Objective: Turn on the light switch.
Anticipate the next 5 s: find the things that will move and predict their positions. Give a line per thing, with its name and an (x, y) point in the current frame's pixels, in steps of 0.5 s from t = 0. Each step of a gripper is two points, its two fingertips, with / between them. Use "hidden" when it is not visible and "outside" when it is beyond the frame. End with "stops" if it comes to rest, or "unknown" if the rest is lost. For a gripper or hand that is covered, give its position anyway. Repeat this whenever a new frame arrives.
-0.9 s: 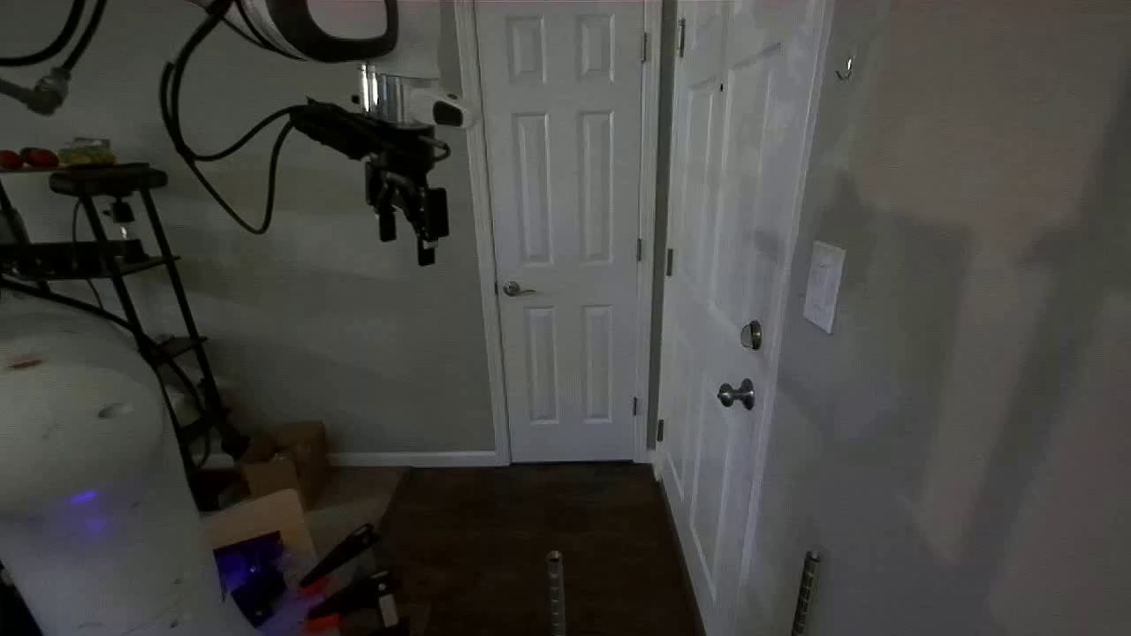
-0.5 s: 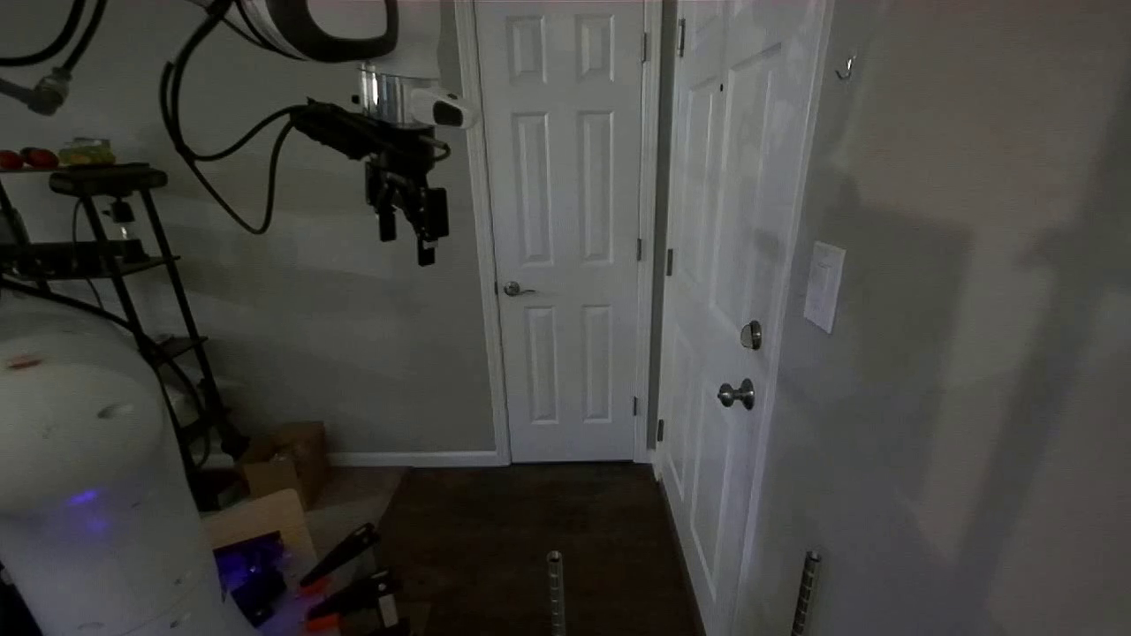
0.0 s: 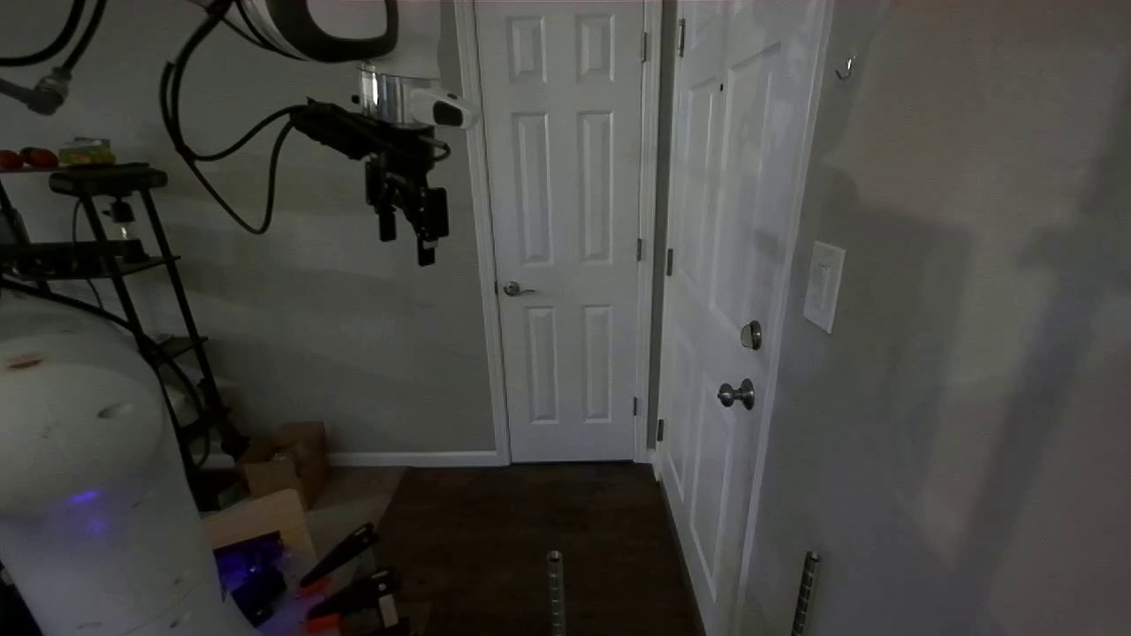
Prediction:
gripper: (426, 265)/(391, 243) (426, 265)/(391, 243) (431, 275)/(400, 254) (494, 274)/(471, 255) (554, 285)/(544, 276) (589, 278)/(589, 278) (631, 276)/(630, 276) (662, 285)/(661, 284) (678, 293)/(678, 292) (725, 278)/(724, 278) (777, 280)/(776, 279)

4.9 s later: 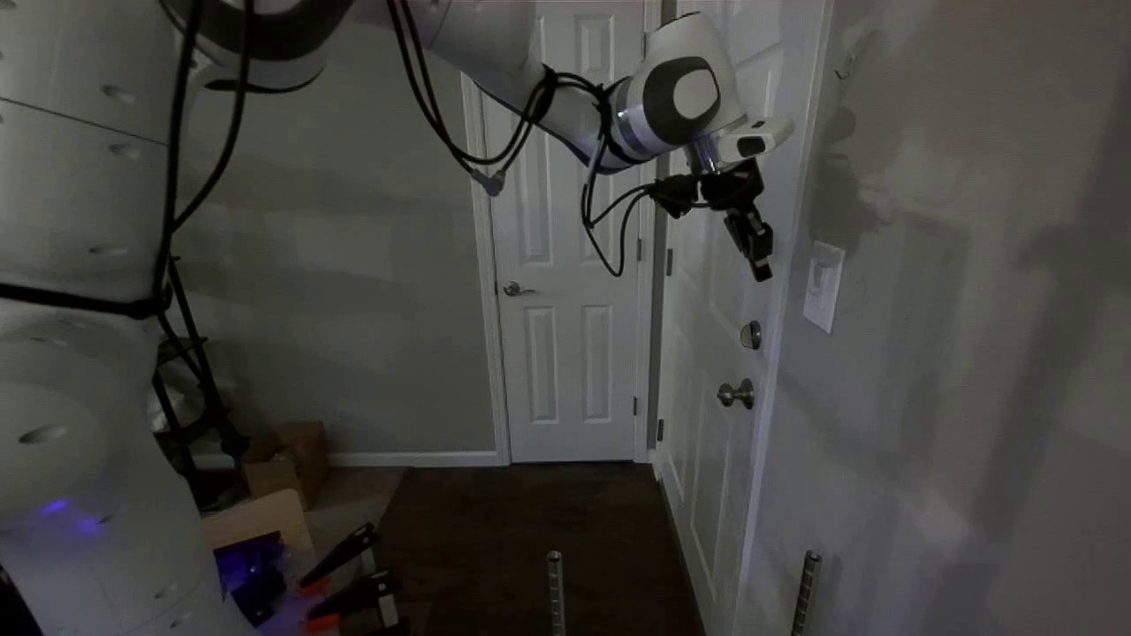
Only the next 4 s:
gripper: (766, 279)/(765, 278) (792, 278)/(791, 277) (806, 283)/(805, 282) (816, 287)/(815, 286) (813, 278)/(812, 278) (815, 274)/(814, 273) stops

